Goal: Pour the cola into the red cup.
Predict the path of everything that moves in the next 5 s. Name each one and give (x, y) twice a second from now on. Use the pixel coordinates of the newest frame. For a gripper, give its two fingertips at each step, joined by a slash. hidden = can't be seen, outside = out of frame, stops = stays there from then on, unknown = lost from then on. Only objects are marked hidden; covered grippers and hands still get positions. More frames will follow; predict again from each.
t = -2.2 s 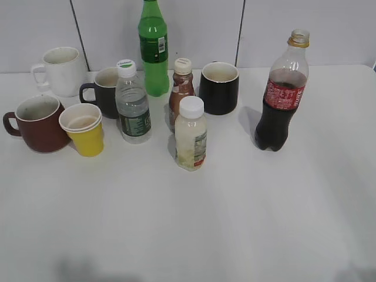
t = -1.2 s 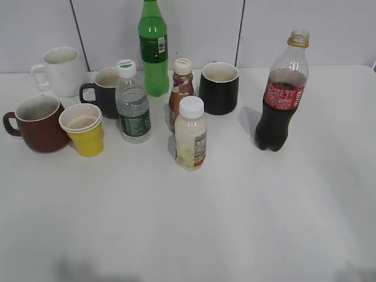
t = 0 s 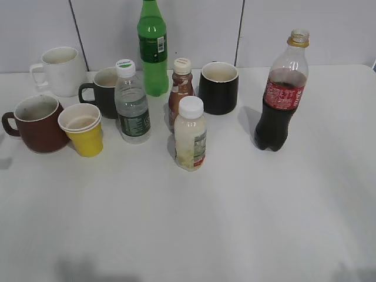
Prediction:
dark red mug: (39, 124) (39, 124) (41, 124) (49, 123) (45, 119) (31, 105) (18, 86) (11, 58) (13, 54) (22, 64) (68, 91)
cola bottle with red label: (283, 94) (283, 94) (283, 94) (283, 94) (283, 94) (283, 94) (283, 94) (283, 94) (281, 93) (274, 86) (267, 72)
robot's left gripper: outside outside/(6, 135) outside/(13, 127) (17, 119)/(27, 121) (24, 111)/(28, 112) (8, 115)/(11, 115) outside outside outside outside (36, 69)/(39, 71)
robot's right gripper: outside outside outside outside outside outside (374, 88)/outside (302, 119)/(334, 115) (275, 108)/(307, 105) (259, 90)/(286, 87) (255, 88)/(278, 81)

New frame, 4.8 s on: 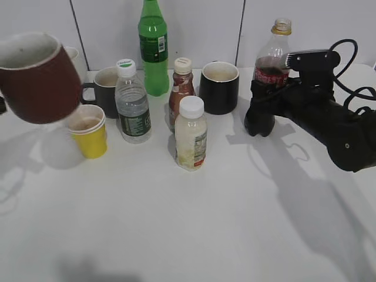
dark red mug: (38, 78) (100, 104) (145, 95) (158, 99) (161, 92) (163, 89) (163, 89) (163, 87) (135, 38) (21, 52) (31, 105)
cola bottle with red label: (269, 81) (266, 62) (245, 50) (246, 28) (246, 15) (246, 12) (246, 12) (246, 11) (258, 12) (295, 44) (295, 45)
robot's left gripper: (8, 58)/(11, 59) (73, 81)/(76, 83) (115, 71)/(118, 73) (127, 75)/(129, 77) (130, 67)/(133, 69) (131, 66)/(133, 68) (131, 65)/(133, 67) (132, 64)/(134, 65) (93, 14)/(96, 16) outside outside/(0, 99)
robot's right gripper: (258, 86)/(281, 83) (255, 74)/(279, 57) (234, 60)/(247, 28) (236, 36)/(244, 1) (238, 30)/outside (238, 28)/outside (238, 28)/outside (238, 29)/outside (239, 26)/outside (282, 49)/(310, 40) (282, 49)/(310, 40)

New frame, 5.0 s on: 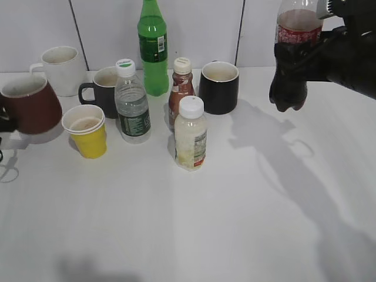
dark red mug: (31, 105) (36, 111) (39, 115) stops
cola bottle with red label: (295, 45) (295, 45) (295, 45) (295, 45) (294, 53) (291, 63) (288, 73) (285, 83) (279, 85) stops
robot's left gripper: outside/(0, 99) (6, 108)/(9, 108) (10, 107)/(14, 108) (7, 117)/(16, 119) outside/(7, 121) outside outside outside outside outside outside
robot's right gripper: (282, 49)/(310, 40) (282, 49)/(310, 40) (282, 49)/(310, 41) (282, 49)/(310, 41) (284, 47)/(312, 41) (278, 67)/(300, 66) (275, 79)/(296, 77) (273, 87)/(293, 85) (273, 47)/(308, 41) (318, 29)/(359, 19) outside

